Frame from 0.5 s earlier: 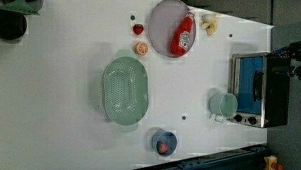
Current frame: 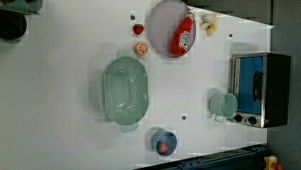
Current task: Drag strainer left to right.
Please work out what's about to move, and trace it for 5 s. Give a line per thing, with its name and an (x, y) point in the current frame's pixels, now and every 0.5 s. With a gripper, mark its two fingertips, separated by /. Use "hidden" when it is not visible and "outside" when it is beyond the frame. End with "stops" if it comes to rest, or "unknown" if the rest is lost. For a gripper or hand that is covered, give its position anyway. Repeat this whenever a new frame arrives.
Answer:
green oval strainer: (125, 91) (125, 91) (125, 91) (125, 91) (125, 91) (127, 92) (128, 92) (136, 91) (148, 93) (165, 91) (179, 89)
black two-finger gripper: outside outside (145, 107)/(164, 125) (132, 100)/(145, 122) (128, 95)/(136, 117) (131, 88)/(136, 109) (133, 81)/(137, 103) (142, 81)/(145, 103) (153, 83)/(155, 105) (170, 82)/(171, 103) (182, 80)/(184, 99)

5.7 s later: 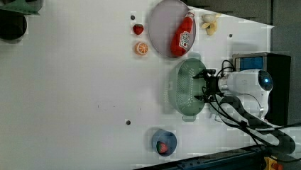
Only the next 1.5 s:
green oval strainer: (190, 87) (202, 89) stops
black two-finger gripper: (193, 77)/(194, 97) (205, 79)/(207, 98) (207, 77)/(210, 95) (207, 81)/(216, 98)

